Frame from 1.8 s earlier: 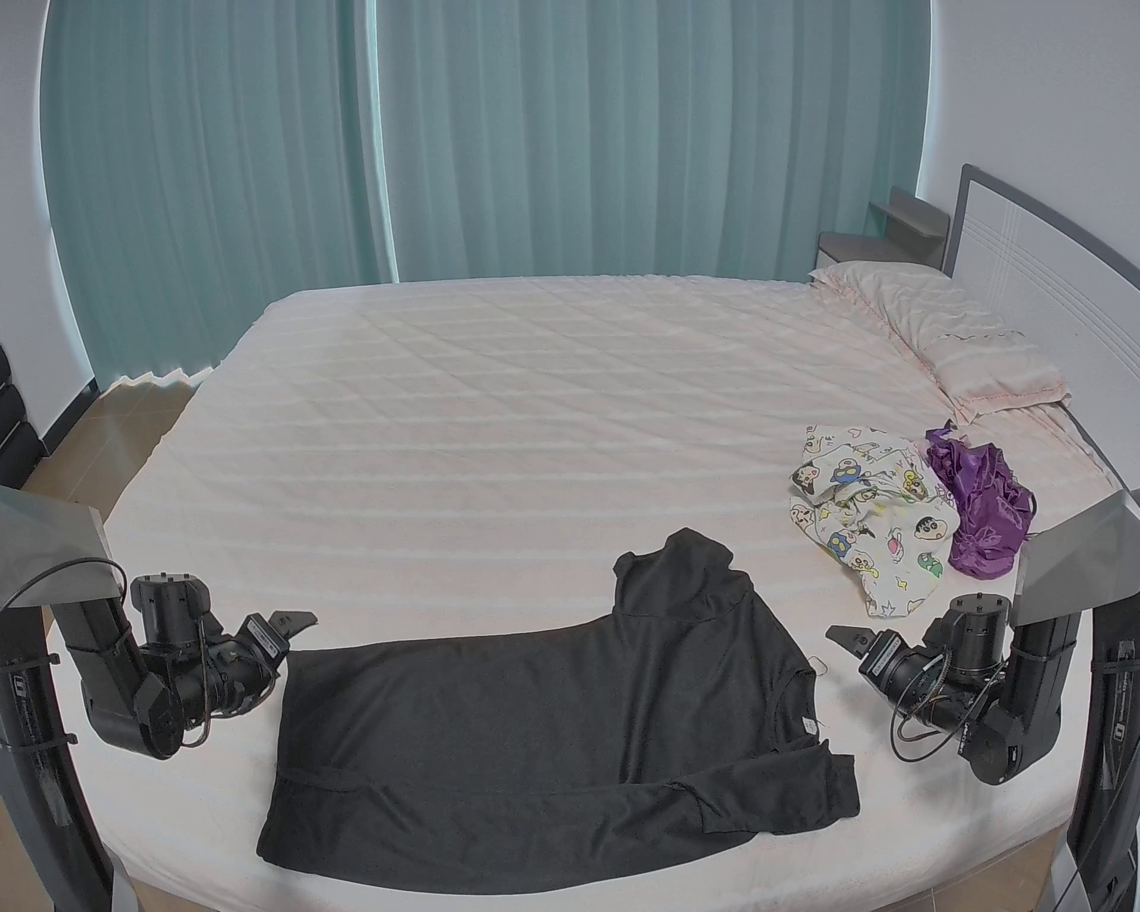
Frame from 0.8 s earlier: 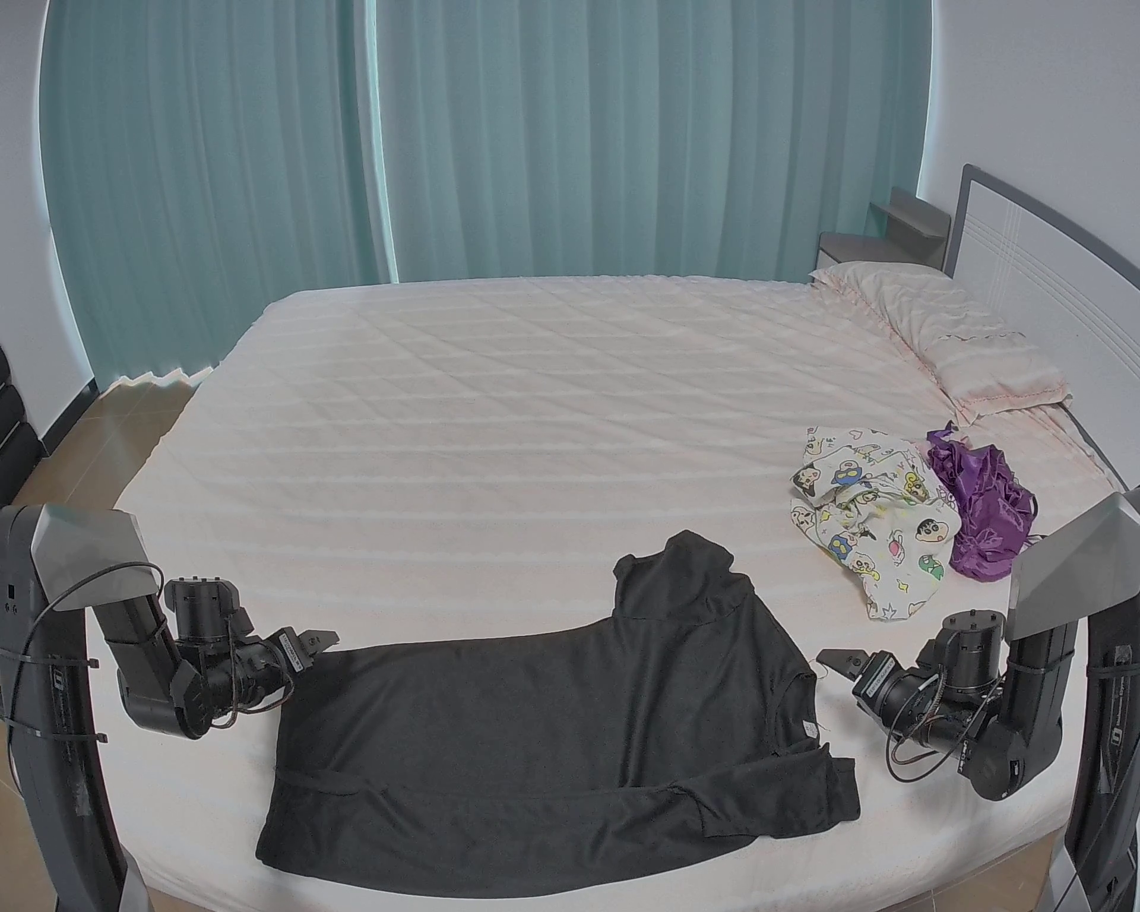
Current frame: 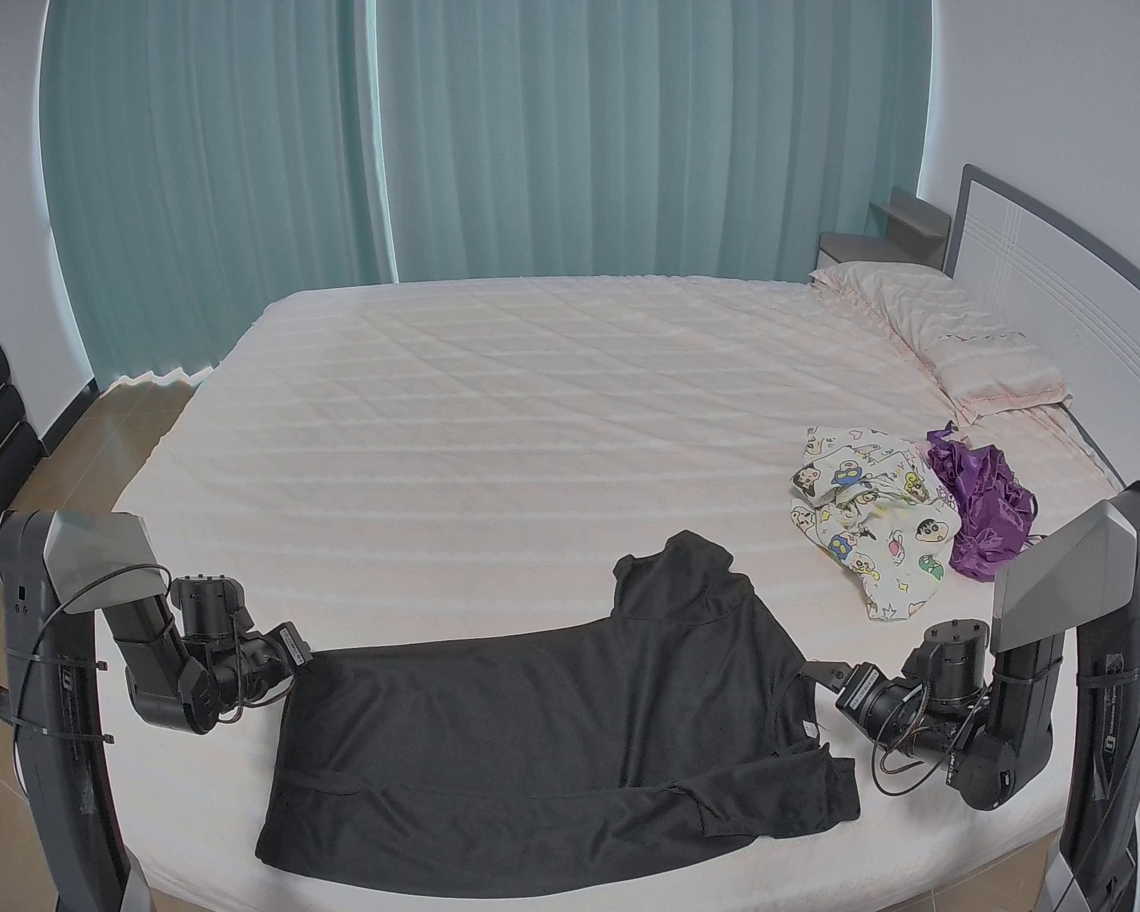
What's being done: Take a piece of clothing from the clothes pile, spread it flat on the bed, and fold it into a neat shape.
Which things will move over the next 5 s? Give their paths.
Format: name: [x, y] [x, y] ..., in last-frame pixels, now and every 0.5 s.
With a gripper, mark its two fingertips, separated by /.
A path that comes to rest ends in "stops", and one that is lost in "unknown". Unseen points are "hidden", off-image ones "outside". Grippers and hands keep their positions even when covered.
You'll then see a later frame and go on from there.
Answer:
robot's left gripper: [302, 649]/[306, 647] [292, 623]/[296, 620] [291, 620]/[294, 617] [293, 627]/[295, 623] [284, 612]/[286, 609] [282, 615]/[284, 611] [283, 617]/[285, 614] [284, 620]/[286, 617] [280, 618]/[282, 615] [269, 602]/[272, 599] [269, 595]/[272, 592]
robot's right gripper: [807, 666]/[850, 708] [764, 585]/[815, 618] [704, 558]/[766, 557] [694, 574]/[751, 571] [725, 538]/[728, 538] [700, 546]/[757, 551] [707, 585]/[762, 583] [707, 595]/[746, 590] [748, 585]/[751, 585] [769, 557]/[773, 557] [770, 562]/[773, 562]

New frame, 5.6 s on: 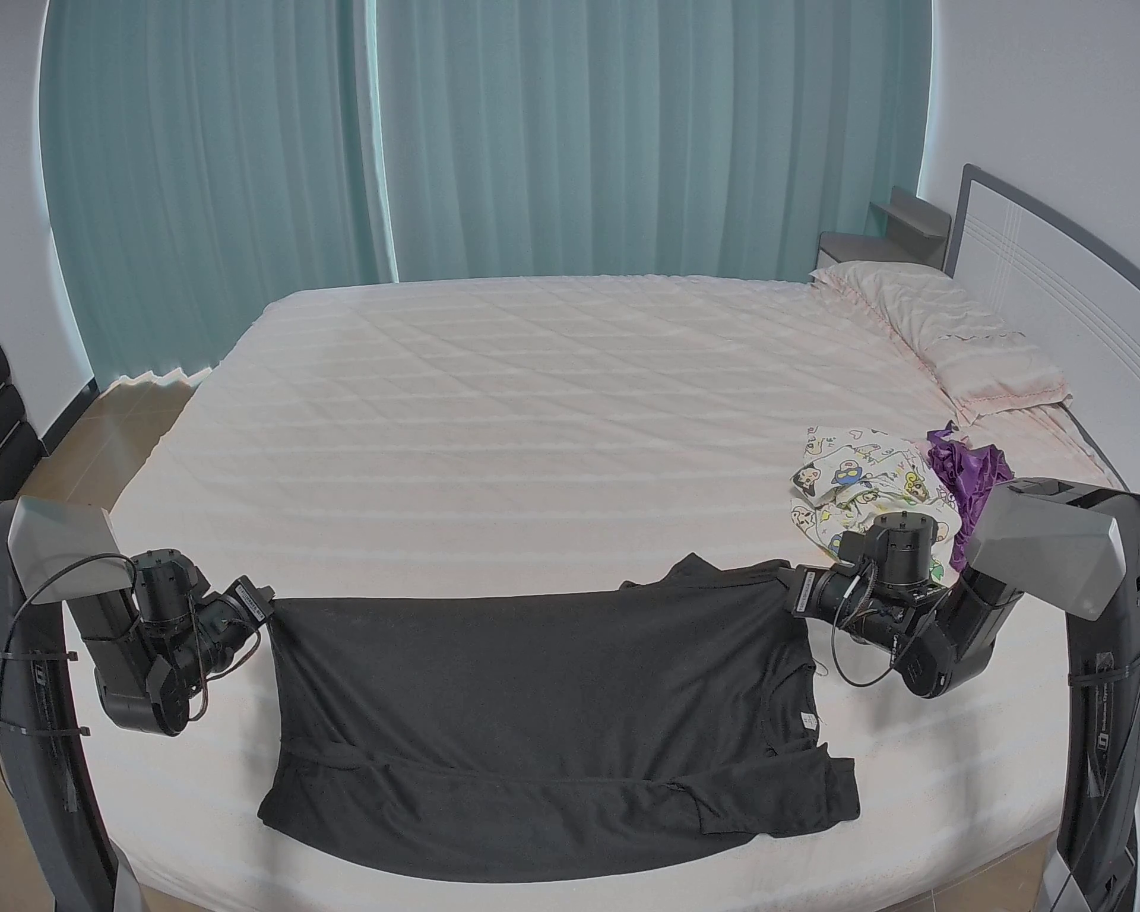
black long-sleeved shirt: [554, 723] [555, 738] [556, 732] [556, 720] [556, 725] [556, 745] [561, 768] stops
robot's left gripper: [266, 594]/[269, 591] [270, 614]/[273, 612] [257, 614]/[261, 612] [255, 598]/[259, 596] [253, 605]/[256, 603] [248, 627]/[251, 625] [261, 698]/[265, 698] [236, 733]/[294, 718] [243, 707]/[269, 650] [274, 697]/[294, 634] [274, 703]/[297, 642]
robot's right gripper: [786, 570]/[789, 570] [798, 597]/[802, 597] [807, 607]/[811, 607] [796, 556]/[799, 557] [797, 567]/[800, 568] [809, 613]/[813, 613] [814, 685]/[817, 685] [789, 699]/[844, 697] [776, 663]/[827, 672] [735, 659]/[786, 678] [747, 678]/[793, 694]

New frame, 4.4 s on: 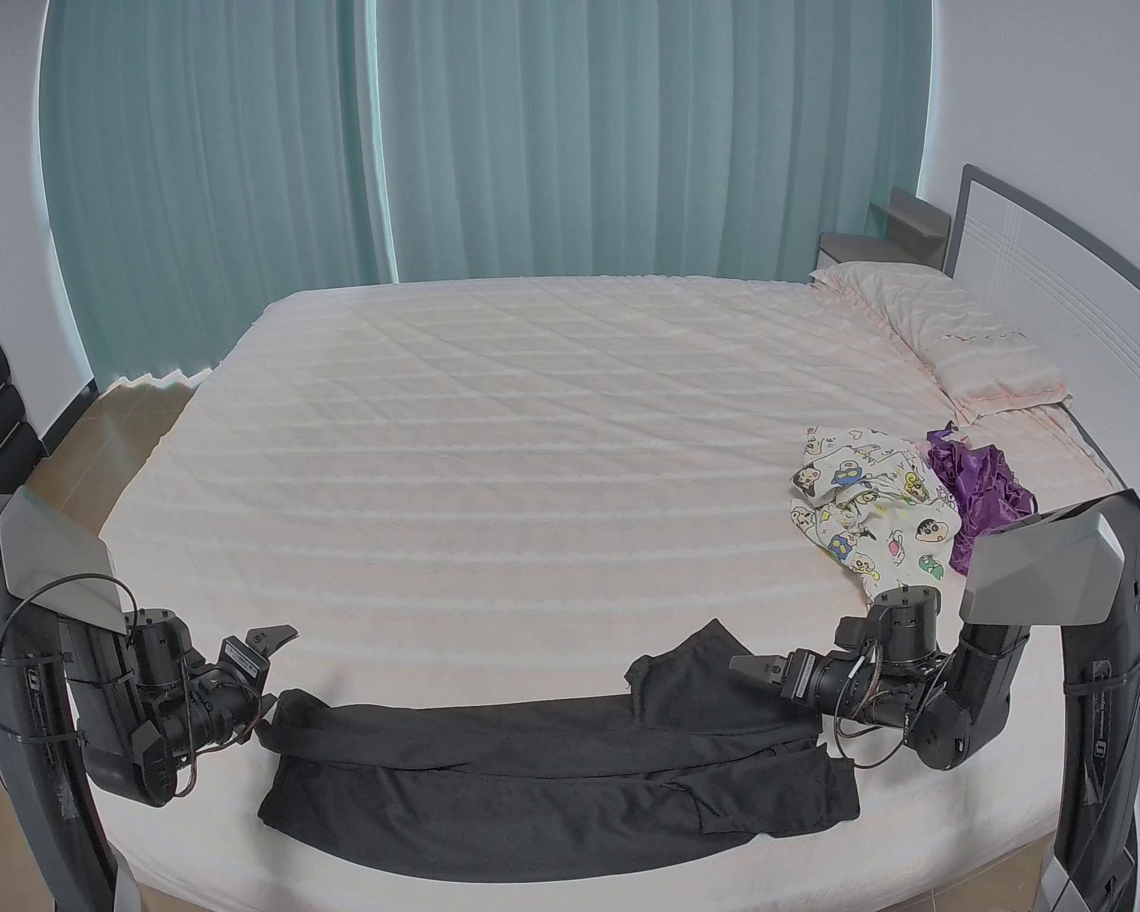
black long-sleeved shirt: [565, 775] [565, 775] [565, 775] [564, 777] [563, 778] [563, 778] [563, 778] [563, 778] [563, 778] [563, 772] [563, 737]
robot's left gripper: [272, 696]/[292, 632] [274, 703]/[297, 641] [274, 704]/[298, 643] [274, 705]/[298, 643] [274, 704]/[297, 643] [273, 705]/[296, 643] [272, 705]/[296, 643] [272, 705]/[296, 643] [257, 689]/[279, 626] [249, 692]/[271, 627] [254, 712]/[278, 648]
robot's right gripper: [735, 659]/[786, 678] [744, 672]/[795, 691] [785, 706]/[788, 707] [807, 731]/[810, 731] [799, 749]/[825, 744] [763, 689]/[815, 698] [767, 691]/[777, 694] [795, 694]/[798, 695] [772, 689]/[823, 701] stops

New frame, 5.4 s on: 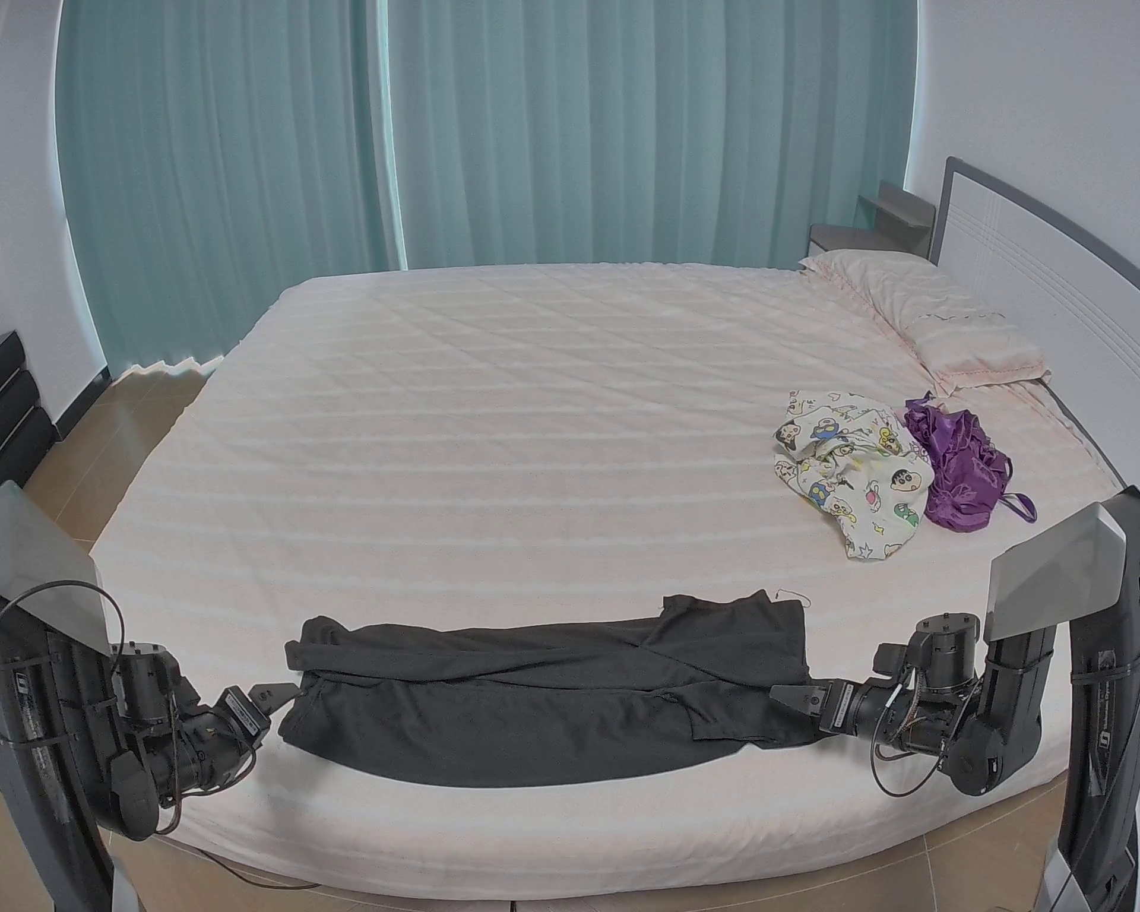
robot's left gripper: [257, 739]/[295, 689] [275, 740]/[323, 696] [297, 731]/[301, 728] [281, 754]/[284, 752] [275, 752]/[278, 750] [276, 752]/[279, 750] [275, 755]/[279, 753] [265, 770]/[269, 768] [234, 780]/[292, 750] [205, 683]/[251, 640] [256, 704]/[290, 645]
robot's right gripper: [775, 688]/[827, 700] [774, 685]/[825, 697] [778, 683]/[830, 695] [792, 698]/[844, 710] [783, 721]/[836, 734] [771, 698]/[817, 722] [801, 740]/[805, 741] [811, 737]/[815, 738] [788, 711]/[846, 727] [791, 632]/[841, 667] [766, 641]/[818, 676]

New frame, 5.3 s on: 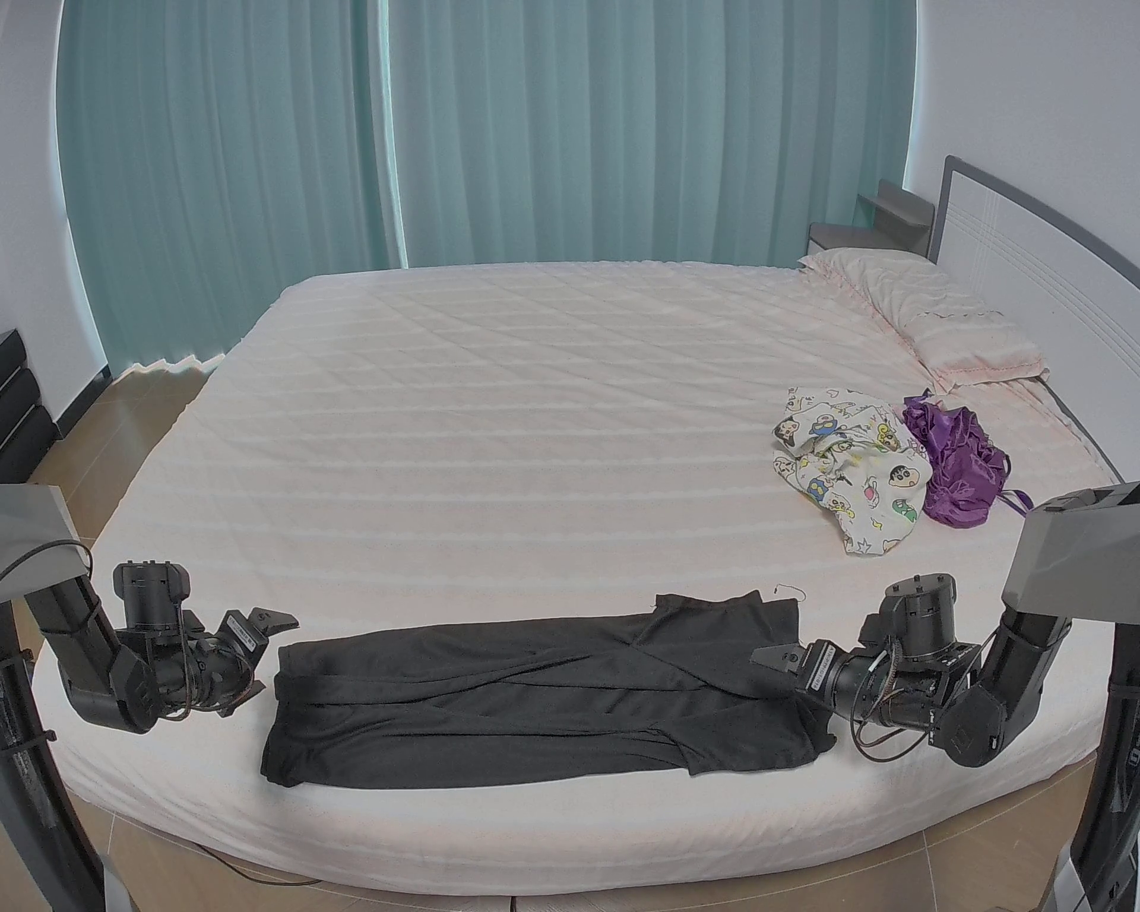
robot's left gripper: [261, 683]/[294, 623] [267, 697]/[310, 646] [286, 685]/[288, 682] [276, 648]/[279, 645] [268, 629]/[270, 625] [266, 621]/[268, 618] [265, 620]/[267, 616] [262, 602]/[264, 599] [264, 591]/[265, 587] [261, 620]/[263, 617] [271, 686]/[274, 683]
robot's right gripper: [757, 654]/[811, 687] [754, 658]/[809, 691] [745, 656]/[801, 691] [714, 653]/[770, 701] [692, 643]/[744, 700] [691, 631]/[745, 687] [727, 658]/[731, 661] [750, 586]/[753, 590] [752, 553]/[755, 556] [764, 599]/[767, 602] [765, 651]/[768, 653]

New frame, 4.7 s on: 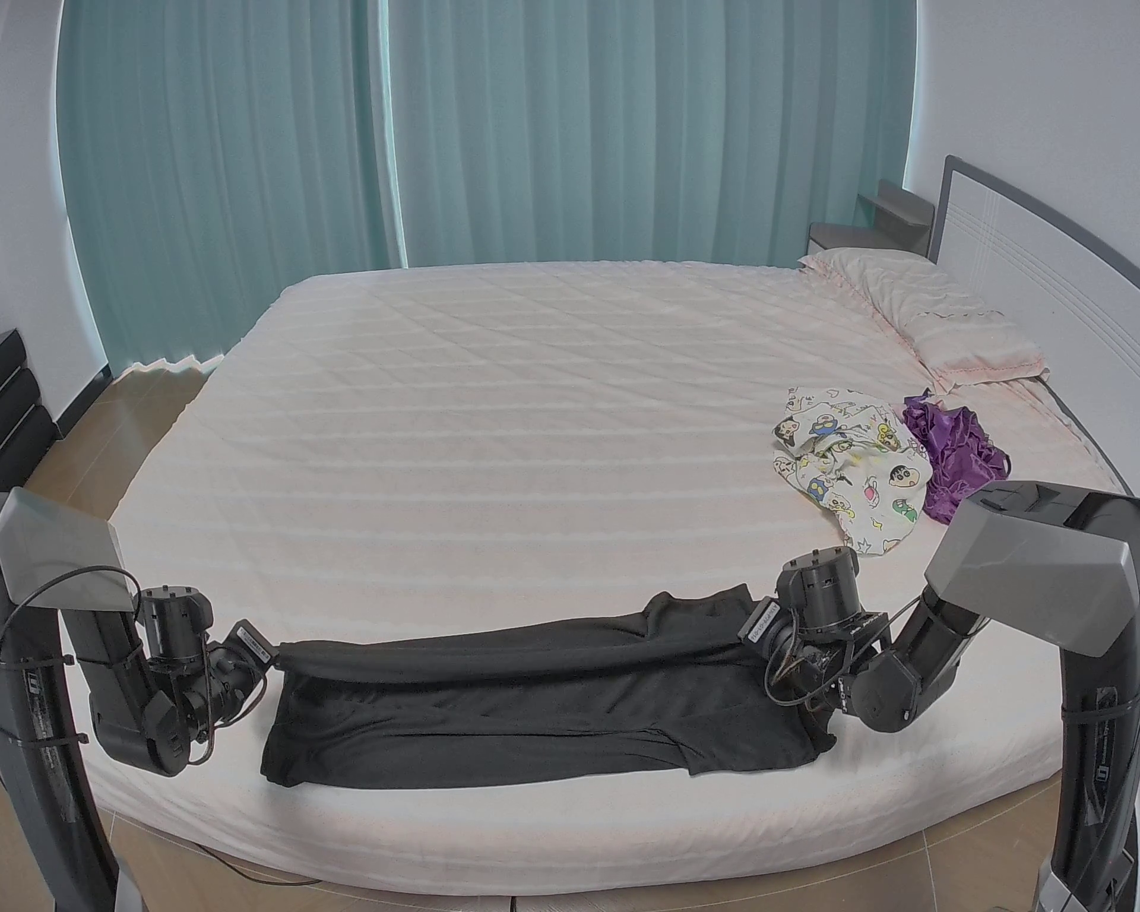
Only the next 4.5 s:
robot's left gripper: [265, 650]/[267, 647] [270, 704]/[281, 694] [236, 721]/[285, 677] [251, 710]/[301, 677] [240, 699]/[289, 678] [235, 707]/[284, 687] [235, 709]/[284, 688] [234, 713]/[284, 693] stops
robot's right gripper: [764, 625]/[767, 627] [754, 653]/[779, 668] [756, 618]/[820, 658] [783, 610]/[839, 658] [763, 628]/[821, 665] [730, 618]/[788, 633] [735, 632]/[773, 637] [779, 653]/[782, 653] [750, 635]/[805, 644] [757, 650]/[771, 652]

